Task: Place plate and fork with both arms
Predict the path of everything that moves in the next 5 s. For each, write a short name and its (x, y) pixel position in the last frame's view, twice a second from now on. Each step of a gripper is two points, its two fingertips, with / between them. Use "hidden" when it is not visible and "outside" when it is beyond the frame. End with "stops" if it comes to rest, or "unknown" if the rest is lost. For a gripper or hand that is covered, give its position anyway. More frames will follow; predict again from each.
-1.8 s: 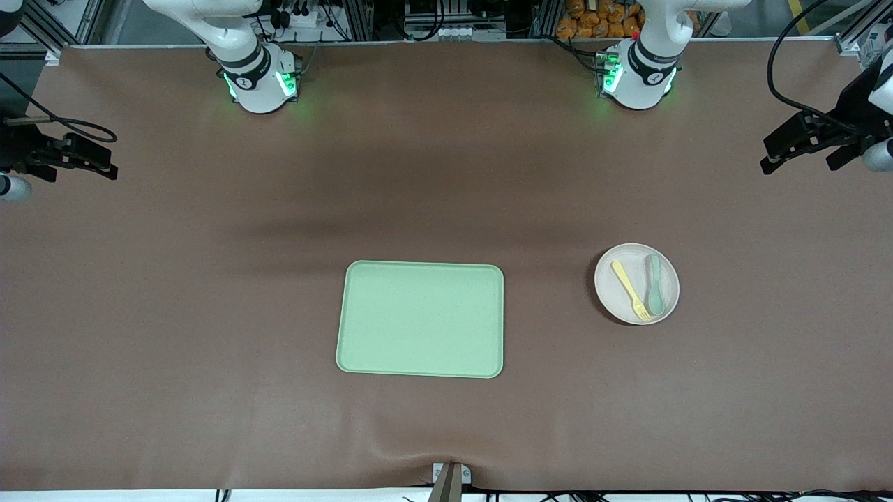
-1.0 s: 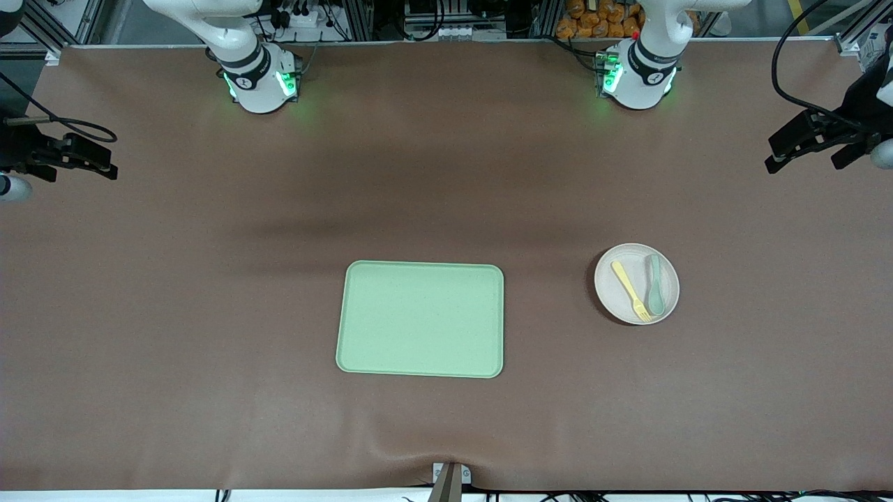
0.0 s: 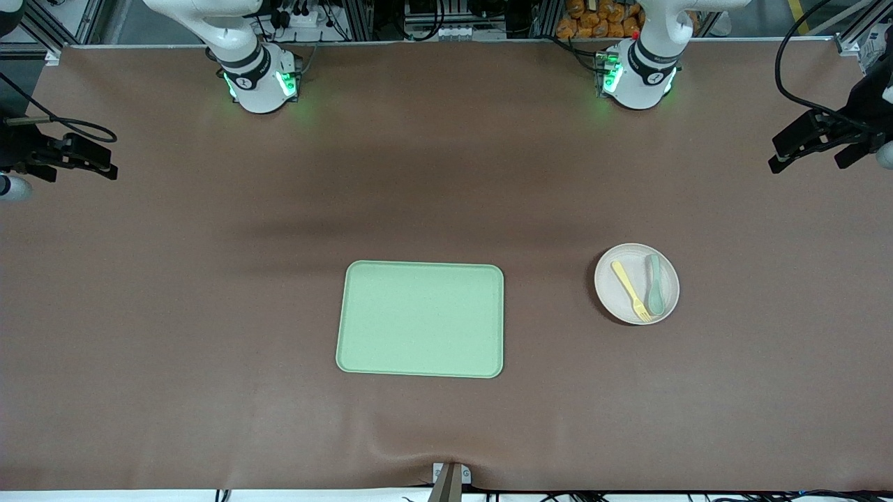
round beige plate: (636, 283) (636, 283) (636, 283) (636, 283) (636, 283) (636, 283) (636, 283) (635, 286) (628, 293) (584, 323) (513, 323)
yellow fork: (631, 290) (631, 290) (631, 290) (631, 290) (631, 290) (631, 290) (631, 290) (629, 293) (621, 301) (573, 332) (503, 331)
pale green spoon: (654, 284) (654, 284) (654, 284) (654, 284) (654, 284) (654, 284) (654, 284) (653, 287) (648, 295) (606, 324) (536, 326)
robot's left gripper: (775, 168)/(835, 163) (773, 168)/(834, 163) (749, 206)/(802, 199) (727, 250)/(771, 242) (699, 263)/(738, 255) (682, 271)/(716, 264) (669, 277)/(693, 271) (670, 276)/(680, 274) (666, 286)/(668, 285) (629, 312)/(631, 312) (554, 314)/(555, 314)

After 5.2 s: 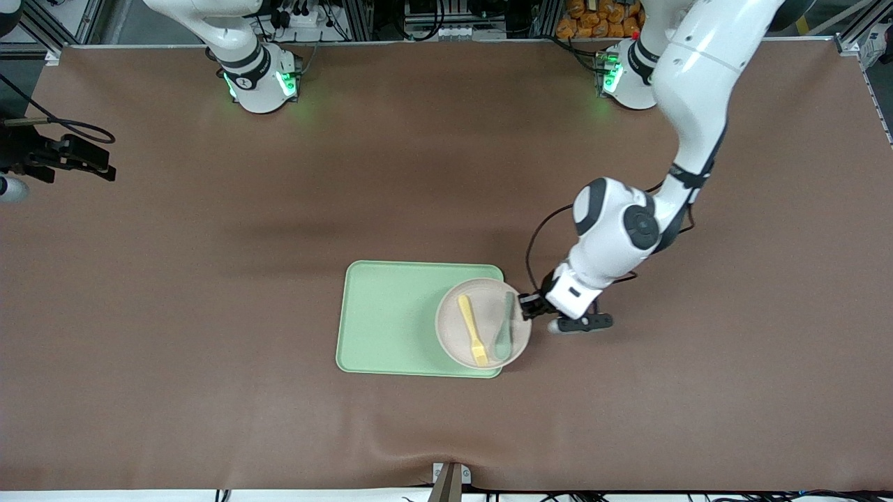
round beige plate: (483, 323) (449, 322) stops
yellow fork: (473, 330) (440, 328) stops
pale green spoon: (505, 326) (469, 325) stops
robot's left gripper: (523, 317)/(525, 316) (485, 316)/(487, 315) (476, 319)/(489, 318) (512, 315)/(553, 309) (696, 247)/(747, 234) (750, 176)/(808, 162) (763, 183)/(822, 172) (776, 182)/(836, 173) stops
robot's right gripper: (56, 178)/(112, 176) (57, 178)/(114, 175) (58, 178)/(114, 175) (60, 178)/(116, 175) (60, 178)/(117, 175) (62, 178)/(118, 175) (65, 178)/(122, 175) (71, 174)/(127, 171) (89, 173)/(145, 171) stops

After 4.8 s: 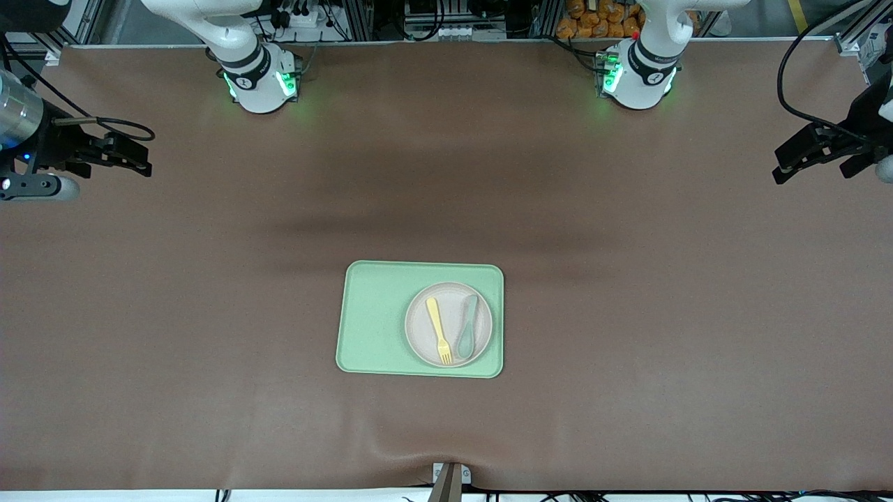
robot's left gripper: (779, 179)/(841, 173) (777, 179)/(839, 173) (778, 179)/(840, 173) (776, 179)/(838, 173) (770, 178)/(832, 173) (766, 178)/(827, 173) (757, 182)/(818, 178) (752, 181)/(813, 177) stops
robot's right gripper: (92, 173)/(148, 171) (92, 173)/(148, 171) (92, 173)/(148, 171) (124, 182)/(177, 178) (269, 258)/(313, 246) (336, 313)/(376, 299) (405, 325)/(442, 312) (414, 327)/(450, 317) (415, 323)/(451, 316) stops

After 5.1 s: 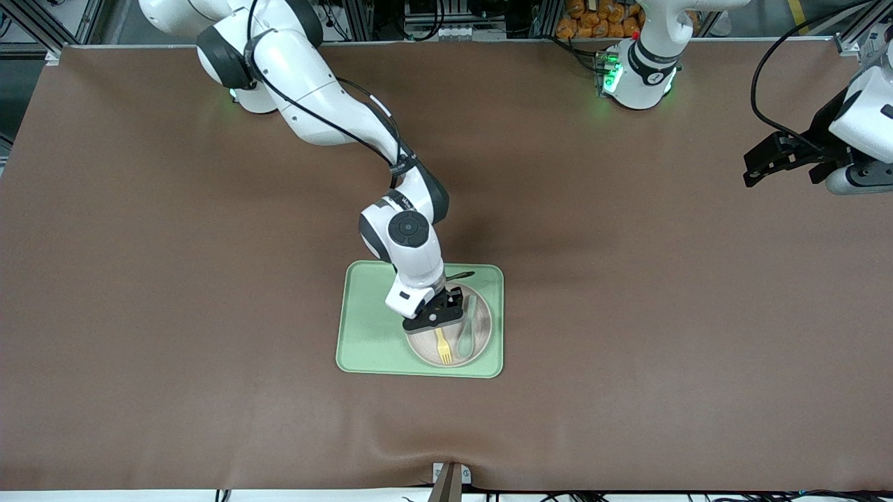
yellow fork: (440, 330) (439, 330) (425, 328) (407, 327) (387, 326) (368, 325) stops
robot's left gripper: (749, 182)/(809, 178) (748, 182)/(808, 178) (746, 182)/(806, 178) (739, 181)/(799, 179) (736, 181)/(796, 179) stops
robot's right gripper: (423, 323)/(447, 317) (434, 324)/(441, 322) (430, 319)/(439, 318) (374, 316)/(383, 316) (369, 319)/(377, 319) (362, 315)/(374, 315) (338, 307)/(376, 310) (276, 295)/(320, 295) (210, 271)/(256, 268) (194, 258)/(242, 254) (168, 258)/(216, 252)

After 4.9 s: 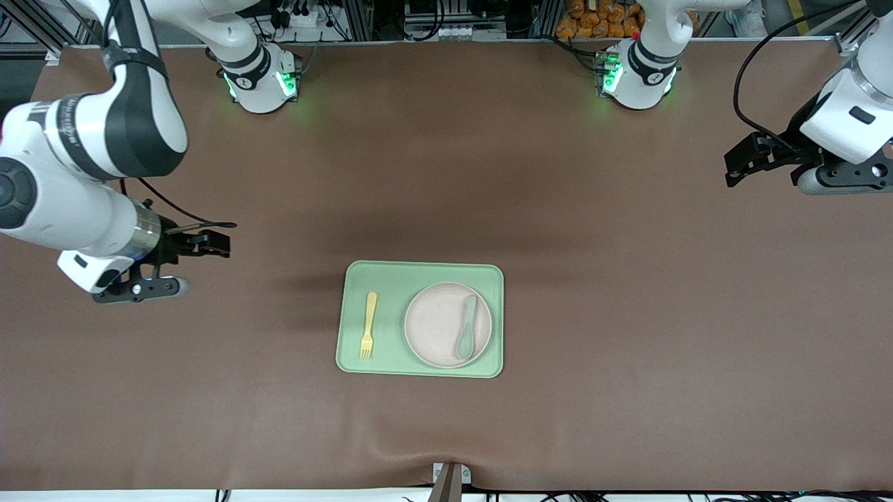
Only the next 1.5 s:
robot's right gripper: (177, 259)/(225, 253) (127, 242)/(176, 237) (66, 200)/(116, 197) (34, 161)/(87, 157)

